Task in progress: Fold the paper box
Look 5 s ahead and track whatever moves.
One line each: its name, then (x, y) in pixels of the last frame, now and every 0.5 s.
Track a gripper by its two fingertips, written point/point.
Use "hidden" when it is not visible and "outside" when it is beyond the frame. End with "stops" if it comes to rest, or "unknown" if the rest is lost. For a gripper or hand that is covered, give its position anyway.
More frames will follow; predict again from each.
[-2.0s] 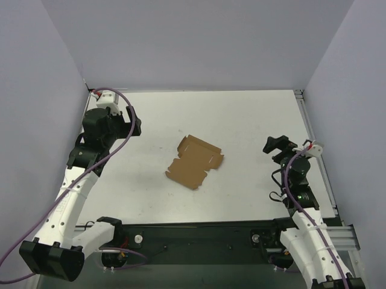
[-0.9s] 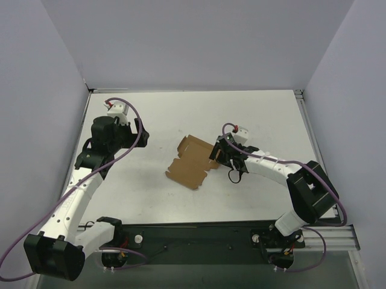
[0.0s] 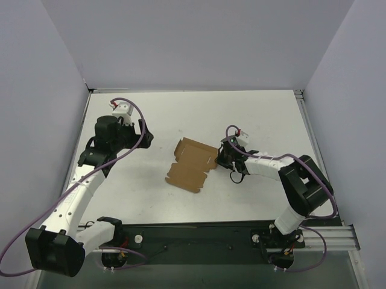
brown cardboard box blank: (192, 164) (188, 164) (185, 163) (185, 164) (187, 170) (187, 174) (187, 175) (187, 176) (188, 175) (196, 176) (203, 176)
robot's left gripper: (134, 134)/(152, 136) (145, 138)/(161, 140) (149, 139)/(164, 140) (162, 145)/(163, 145) (167, 147)/(167, 147) (171, 153)/(171, 153) (172, 153)/(172, 153) (173, 155)/(173, 155) (172, 156)/(172, 156) (175, 156)/(175, 156) (167, 154)/(180, 161)
robot's right gripper: (216, 160)/(218, 161) (212, 150)/(214, 151) (210, 150)/(212, 150) (210, 150)/(211, 150) (214, 148)/(230, 145) (201, 149)/(212, 156) (192, 145)/(196, 159) (192, 145)/(194, 160) (194, 151)/(195, 160) (196, 154)/(196, 156) (199, 156)/(200, 158)

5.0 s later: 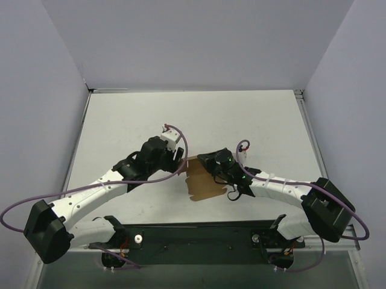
brown cardboard box blank: (204, 176) (208, 179) (210, 181) (207, 184) (206, 183) (206, 178) (206, 177) (206, 176) (207, 177) (209, 177) (212, 178)
robot's left gripper: (166, 154)/(180, 161) (161, 161)/(175, 164) (164, 164)/(176, 167) (157, 159)/(169, 161) (166, 161)/(179, 165) (169, 173)/(182, 180) (176, 174)/(183, 178) (181, 176)/(181, 176) (183, 176)/(183, 176) (184, 175)/(184, 175) (178, 170)/(189, 179)
robot's right gripper: (199, 156)/(199, 158) (201, 164)/(202, 166) (201, 166)/(202, 168) (194, 169)/(195, 170) (192, 170)/(193, 171) (193, 165)/(194, 166) (193, 164)/(194, 164) (193, 161)/(196, 164) (197, 162)/(201, 168) (199, 164)/(201, 166) (200, 164)/(201, 166)

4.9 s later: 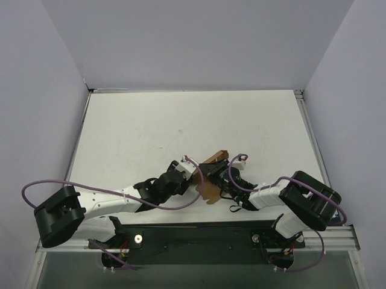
robot's left gripper: (178, 171)/(188, 179) (166, 166)/(180, 173) (171, 175)/(184, 181) (177, 175)/(188, 182) (182, 180)/(193, 189) (194, 178)/(194, 178) (192, 176)/(192, 176) (191, 178)/(191, 178) (191, 177)/(191, 177) (189, 178)/(189, 178) (191, 180)/(191, 180)
robot's right gripper: (200, 164)/(201, 166) (201, 164)/(202, 166) (201, 165)/(202, 167) (202, 165)/(203, 166) (203, 166)/(204, 167) (204, 165)/(208, 170) (200, 166)/(208, 171) (195, 166)/(203, 171) (194, 169)/(198, 171) (194, 170)/(196, 171) (197, 168)/(201, 168)

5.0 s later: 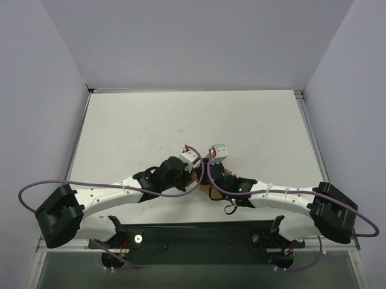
brown cardboard box blank: (212, 178) (214, 181) (212, 187) (209, 187) (207, 186) (207, 186) (207, 185) (209, 183) stops
robot's right gripper: (196, 169)/(200, 168) (200, 170)/(207, 167) (203, 171)/(219, 166) (208, 172)/(220, 179) (214, 163)/(223, 172) (213, 164)/(222, 173) (213, 163)/(221, 171) (212, 164)/(218, 171) (211, 164)/(216, 169) (212, 162)/(216, 167) (212, 157)/(216, 164)

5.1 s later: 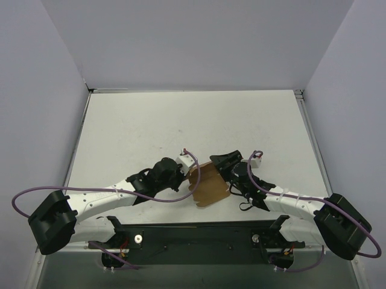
brown cardboard box blank: (210, 182) (210, 181) (211, 181) (212, 181) (216, 182) (221, 181) (223, 180) (225, 180) (223, 182) (221, 182) (220, 182)
robot's left gripper: (185, 176)/(185, 176) (184, 177)/(184, 177) (178, 173)/(188, 183) (170, 173)/(182, 179) (184, 180)/(193, 186) (193, 182)/(197, 185) (200, 186)/(200, 186) (207, 187)/(207, 187) (211, 182)/(211, 183) (192, 170)/(200, 180) (183, 177)/(192, 184)
robot's right gripper: (212, 156)/(216, 164) (212, 160)/(213, 162) (212, 162)/(212, 163) (212, 162)/(213, 163) (213, 162)/(214, 164) (216, 161)/(217, 163) (217, 161)/(218, 163) (216, 162)/(217, 163) (215, 164)/(215, 165) stops

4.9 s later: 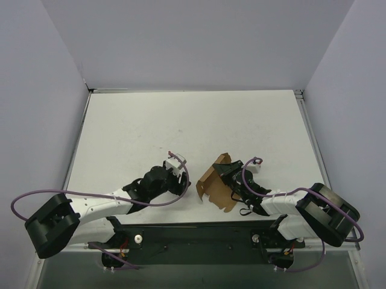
brown cardboard box blank: (220, 182) (220, 182) (221, 182) (221, 182) (221, 183) (221, 183) (220, 183) (219, 185) (218, 187) (213, 187) (205, 192)
robot's left gripper: (180, 175)/(191, 182) (192, 182)/(199, 188) (198, 184)/(205, 192) (200, 182)/(207, 190) (199, 181)/(207, 187) (198, 180)/(208, 186) (199, 179)/(209, 185) (200, 177)/(206, 179) (200, 176)/(204, 177) (195, 174)/(199, 176) (187, 180)/(190, 181)
robot's right gripper: (214, 164)/(215, 166) (212, 165)/(213, 166) (213, 165)/(214, 166) (212, 165)/(213, 166) (215, 166)/(216, 167) (218, 166)/(218, 167) (218, 167)/(218, 168) (217, 167)/(218, 169) (219, 169)/(220, 170) (222, 164)/(230, 172) (230, 174)/(248, 177)

